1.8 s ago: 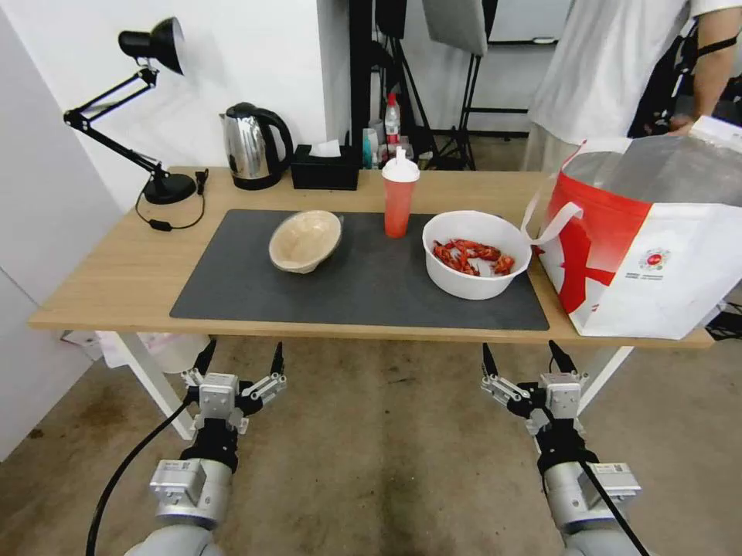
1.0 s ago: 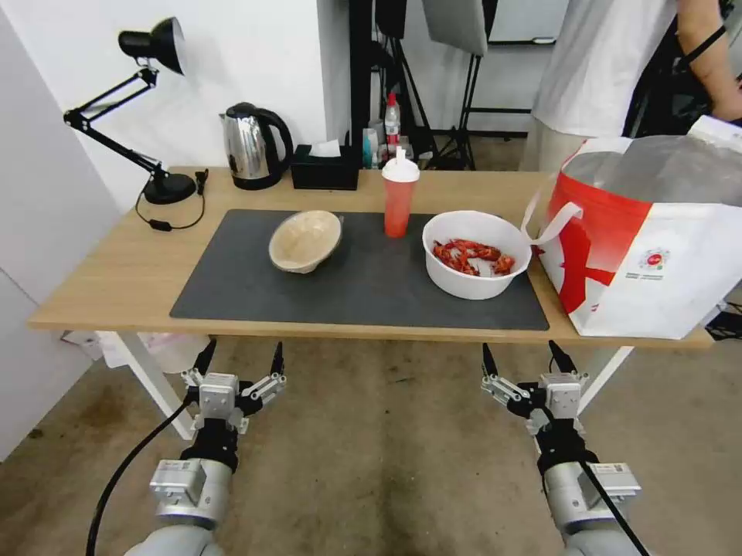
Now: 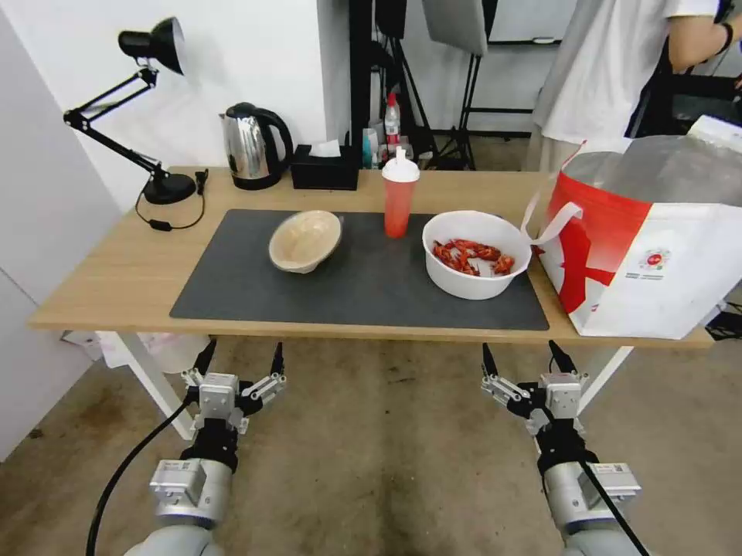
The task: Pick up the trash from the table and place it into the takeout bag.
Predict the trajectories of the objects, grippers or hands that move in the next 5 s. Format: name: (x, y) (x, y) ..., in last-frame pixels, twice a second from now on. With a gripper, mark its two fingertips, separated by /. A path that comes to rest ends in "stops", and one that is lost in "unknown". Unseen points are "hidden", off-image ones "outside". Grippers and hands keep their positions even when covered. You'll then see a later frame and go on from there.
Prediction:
robot's left gripper: (217, 342)/(279, 345) (217, 342)/(279, 345) (202, 265)/(273, 267) (198, 219)/(277, 222) (209, 231)/(283, 235) (221, 245)/(295, 252) (215, 244)/(290, 251) (214, 246)/(289, 252) (214, 250)/(289, 256) stops
robot's right gripper: (548, 342)/(485, 344) (548, 342)/(484, 344) (611, 262)/(530, 267) (634, 230)/(542, 240) (611, 238)/(525, 249) (585, 233)/(510, 242) (566, 223)/(503, 225) (538, 216)/(479, 221) (486, 199)/(433, 216) (460, 201)/(414, 222) (452, 208)/(409, 228)

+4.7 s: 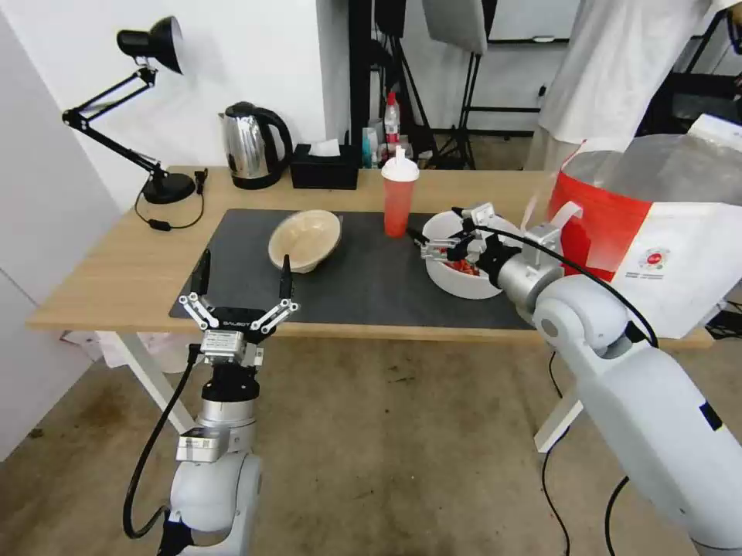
white plastic bowl with crayfish shells: (477, 254) (477, 254) (477, 254) (477, 254) (475, 248) (478, 244) (475, 240) (468, 238) (470, 234) (484, 224) (498, 203)
robot's right gripper: (459, 201)/(413, 222) (447, 215)/(405, 234) (443, 223)/(404, 239) (442, 232)/(404, 248) (440, 238)/(404, 253) (437, 245)/(401, 261) (429, 243)/(409, 252) (421, 246)/(421, 246) (425, 242)/(425, 242) (443, 230)/(443, 230) (453, 199)/(453, 199)

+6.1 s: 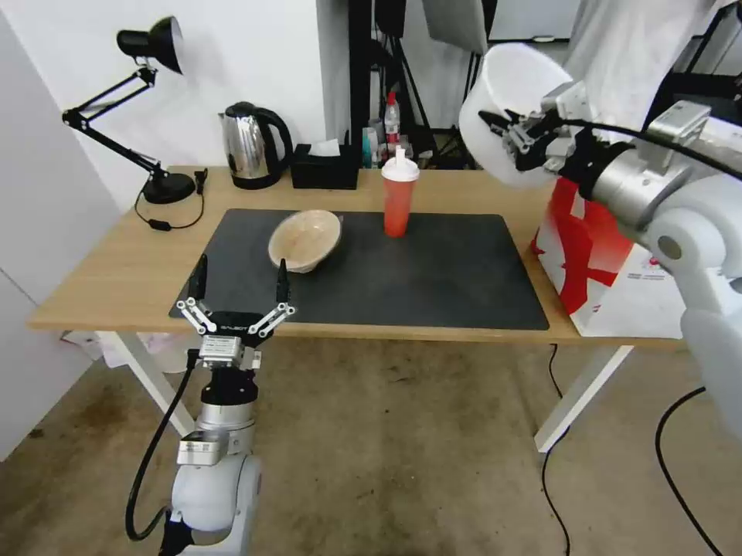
white plastic bowl with crayfish shells: (525, 115) (552, 92) (603, 73) (643, 95) (659, 112) (665, 130) (665, 139) (667, 145) (667, 155) (656, 169) hidden
robot's right gripper: (485, 109)/(485, 109) (512, 84)/(511, 85) (560, 66)/(560, 67) (592, 89)/(591, 89) (602, 107)/(602, 108) (609, 123)/(609, 123) (608, 134)/(608, 135) (610, 141)/(609, 141) (614, 147)/(614, 147) (625, 144)/(609, 152) (643, 135)/(591, 158)

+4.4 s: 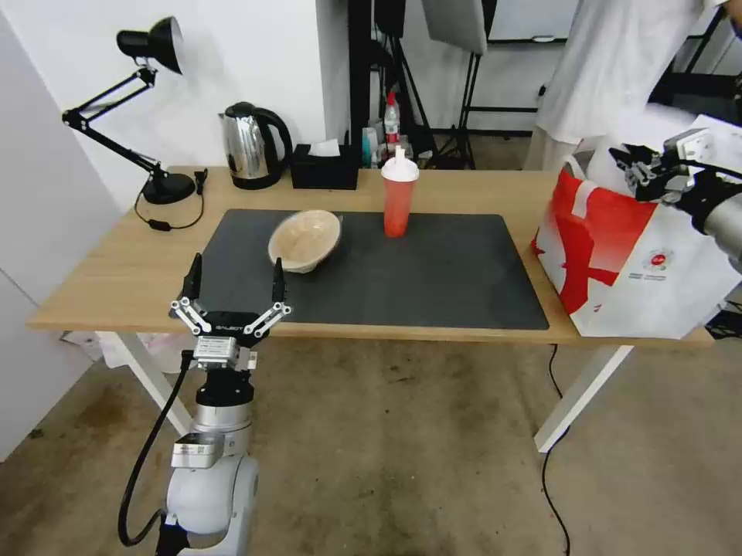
robot's right gripper: (619, 148)/(613, 150) (637, 138)/(596, 156) (657, 117)/(588, 148) (660, 75)/(583, 114) (587, 106)/(514, 146) (557, 201)/(489, 218) (531, 254)/(462, 271) (540, 276)/(469, 290) (542, 272)/(471, 287) (511, 245)/(451, 260) (447, 209)/(401, 223)

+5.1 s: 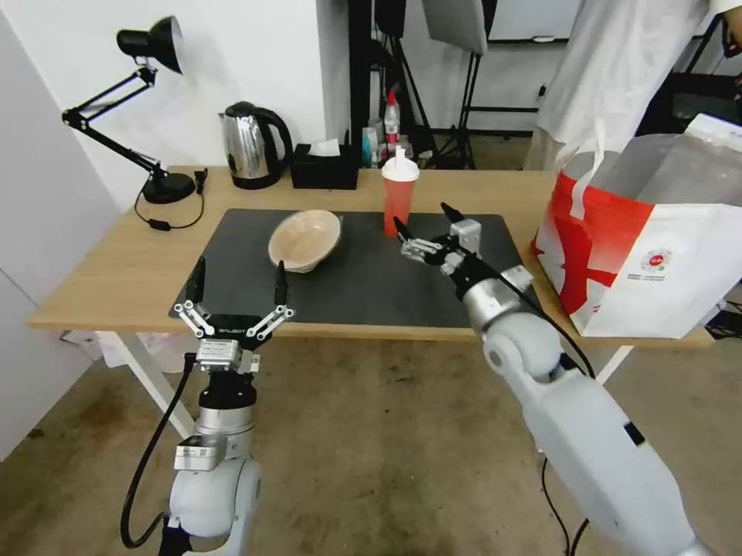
robot's right gripper: (442, 205)/(396, 219) (423, 201)/(381, 213) (424, 198)/(382, 209) (425, 195)/(385, 206) (422, 194)/(382, 205) (429, 193)/(389, 203) stops

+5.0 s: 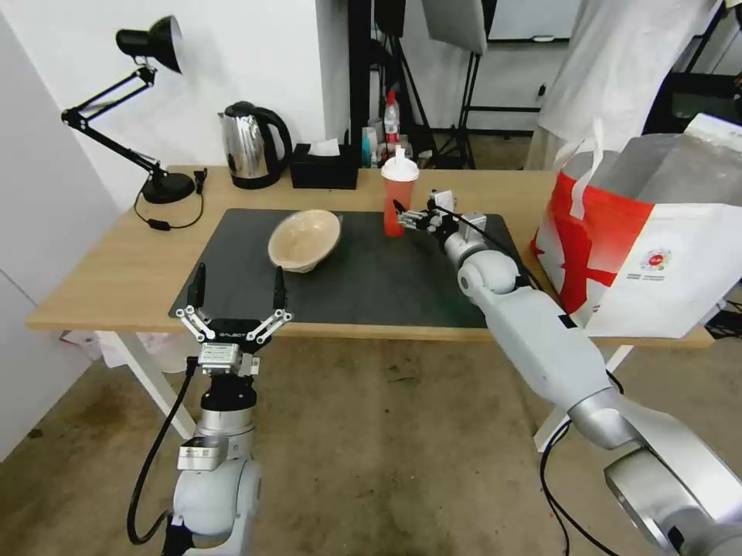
robot's right gripper: (432, 191)/(394, 201) (428, 191)/(391, 201) (429, 187)/(392, 197) (425, 182)/(388, 192) (422, 186)/(385, 197) (418, 186)/(381, 197) (417, 185)/(381, 196) (419, 182)/(382, 193) (417, 178)/(380, 189) (409, 178)/(381, 187) (401, 180)/(388, 184)

